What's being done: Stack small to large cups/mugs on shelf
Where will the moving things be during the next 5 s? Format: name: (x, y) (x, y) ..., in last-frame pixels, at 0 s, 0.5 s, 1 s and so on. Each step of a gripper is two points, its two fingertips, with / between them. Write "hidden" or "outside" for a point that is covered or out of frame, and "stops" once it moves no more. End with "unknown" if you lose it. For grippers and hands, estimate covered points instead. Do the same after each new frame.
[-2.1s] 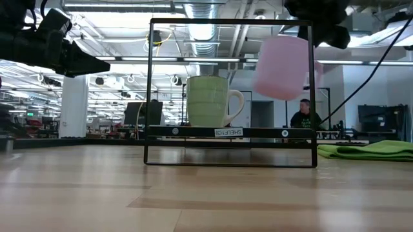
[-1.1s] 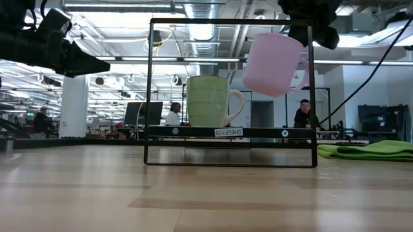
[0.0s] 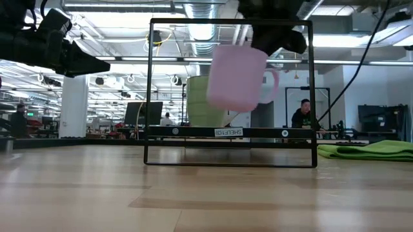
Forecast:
pink mug: (241, 79) (229, 84) (217, 90) (223, 90) (222, 92) stops
right gripper: (256, 62)/(260, 63) (244, 66)/(249, 67) (234, 72)/(239, 73) (239, 74)/(244, 75) (239, 75)/(243, 76) (238, 75)/(242, 77) (237, 75)/(242, 77) (236, 75)/(240, 76) (234, 75)/(239, 76) stops

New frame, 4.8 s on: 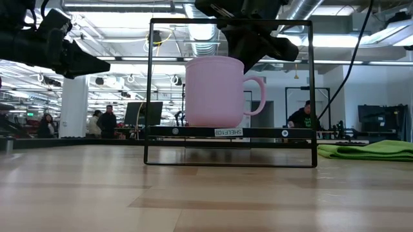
right gripper: (234, 75)/(239, 76) (229, 74)/(242, 77) (238, 59)/(251, 63) (255, 35)/(266, 38) (272, 12)/(281, 14) (299, 24)/(304, 26) (314, 43)/(315, 46) (290, 48)/(291, 50) (297, 63)/(299, 66) (312, 65)/(314, 68) (321, 63)/(323, 66)

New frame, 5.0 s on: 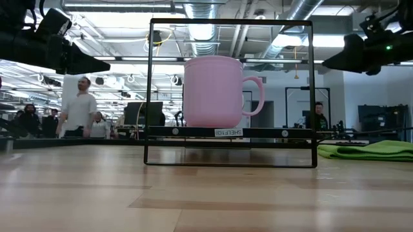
left gripper: (110, 65)/(110, 69) (110, 63)/(110, 67) (108, 49)/(107, 53) (118, 58)/(117, 61) (116, 64)/(115, 67) (109, 74)/(108, 77) (107, 77)/(106, 79) (107, 76)/(107, 79) (108, 75)/(108, 78) (111, 72)/(110, 75) (114, 68)/(114, 70)
right gripper: (321, 63)/(323, 66) (322, 65)/(323, 68) (322, 66)/(323, 69) (321, 67)/(323, 70) (322, 71)/(323, 74) (322, 72)/(323, 75) (323, 69)/(324, 72) (321, 66)/(322, 69) (319, 72)/(320, 75) (319, 75)/(319, 78) (319, 75)/(319, 78)

